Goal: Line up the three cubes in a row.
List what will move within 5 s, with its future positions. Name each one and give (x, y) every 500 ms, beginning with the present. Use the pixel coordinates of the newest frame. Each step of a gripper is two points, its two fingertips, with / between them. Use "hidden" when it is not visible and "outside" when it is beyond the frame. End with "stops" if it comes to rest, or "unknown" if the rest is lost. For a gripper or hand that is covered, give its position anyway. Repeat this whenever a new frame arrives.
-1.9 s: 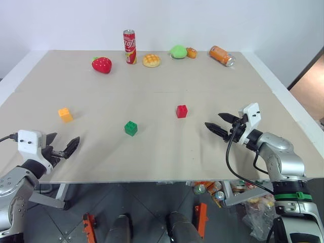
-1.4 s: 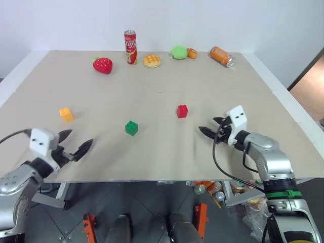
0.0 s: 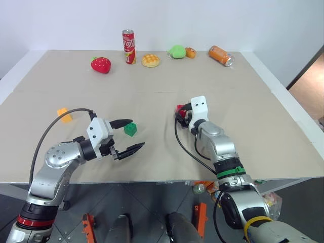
red cube: (181, 111) (177, 109) (177, 120) (174, 134) (172, 135) (169, 136) (169, 136) stops
left gripper: (133, 120)/(145, 143) (128, 119)/(139, 142) (121, 126)/(131, 149) (113, 132)/(122, 154) (111, 132)/(120, 153) (109, 133)/(119, 153) (107, 133)/(118, 152) (112, 133)/(124, 149) (115, 127)/(129, 138) (122, 124)/(137, 133) (125, 124)/(135, 129)
right gripper: (186, 106)/(176, 113) (181, 106)/(173, 113) (179, 116)/(174, 126) (177, 128)/(173, 138) (174, 129)/(171, 139) (171, 130)/(168, 140) (176, 127)/(175, 142) (183, 103)/(180, 121) (179, 99)/(173, 118) (180, 101)/(173, 120) (182, 101)/(174, 119)

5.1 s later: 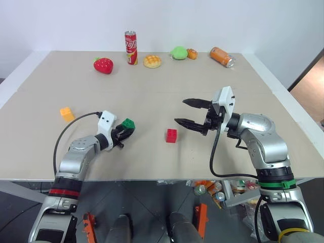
green cube: (128, 126) (137, 129) (149, 130) (148, 136) (146, 135) (145, 135) stops
left gripper: (125, 125)/(134, 128) (134, 126)/(141, 135) (148, 127)/(152, 136) (146, 132)/(151, 142) (145, 132)/(149, 141) (146, 128)/(150, 145) (111, 120)/(117, 136) (70, 128)/(92, 131) (54, 125)/(75, 126) (55, 116)/(76, 117) (58, 112)/(79, 113)
right gripper: (182, 101)/(174, 119) (185, 103)/(177, 121) (200, 112)/(187, 129) (205, 114)/(191, 131) (205, 114)/(192, 132) (205, 109)/(191, 127) (193, 95)/(181, 114) (162, 99)/(153, 120) (156, 105)/(149, 126) (158, 106)/(150, 126) (160, 104)/(151, 124)

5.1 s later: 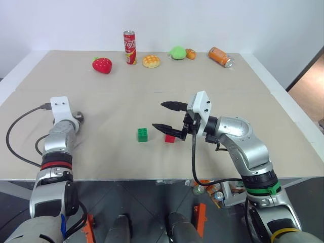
yellow cube: (66, 114) (71, 112) (103, 118) (121, 134) (118, 135) (115, 136) (117, 137) (119, 137) (120, 137) (118, 137) (117, 138)
left gripper: (59, 112)/(79, 112) (65, 111)/(78, 112) (99, 117)/(108, 123) (120, 130)/(125, 140) (117, 132)/(122, 142) (114, 133)/(120, 143) (116, 134)/(121, 144) (118, 134)/(123, 144) (120, 132)/(125, 145) (117, 129)/(121, 147) (91, 131)/(101, 144)
right gripper: (160, 104)/(152, 124) (163, 104)/(154, 124) (179, 110)/(170, 128) (196, 115)/(185, 132) (197, 115)/(186, 132) (198, 115)/(187, 132) (198, 115)/(188, 132) (199, 114)/(188, 131) (201, 113)/(190, 130) (201, 108)/(190, 125) (205, 101)/(192, 113)

